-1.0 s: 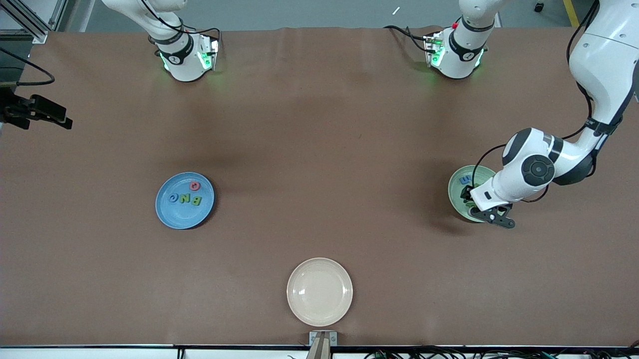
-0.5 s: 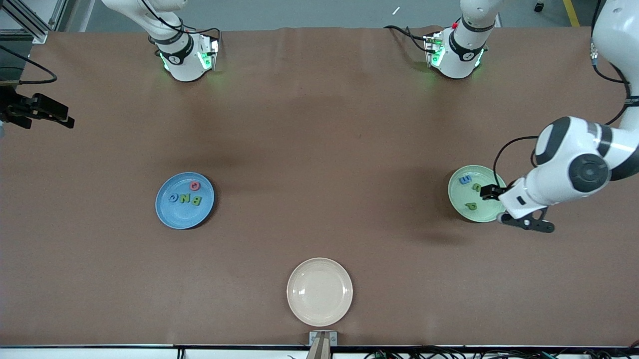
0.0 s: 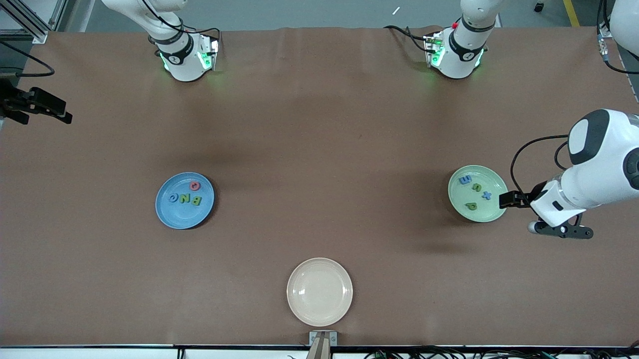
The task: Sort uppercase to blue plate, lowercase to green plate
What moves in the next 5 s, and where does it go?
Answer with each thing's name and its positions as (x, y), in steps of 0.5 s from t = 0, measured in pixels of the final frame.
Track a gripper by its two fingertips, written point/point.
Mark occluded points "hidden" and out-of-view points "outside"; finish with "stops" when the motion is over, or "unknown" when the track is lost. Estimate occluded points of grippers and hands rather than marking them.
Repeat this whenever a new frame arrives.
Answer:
robot's left gripper: (502, 206)/(534, 209) (506, 206)/(537, 209) (497, 206)/(527, 208) (487, 205)/(518, 206) (495, 196)/(528, 197) (511, 185)/(545, 185) (532, 162)/(569, 160) (546, 154)/(584, 152) (546, 154)/(584, 152) (555, 151)/(596, 150) (567, 128)/(611, 127)

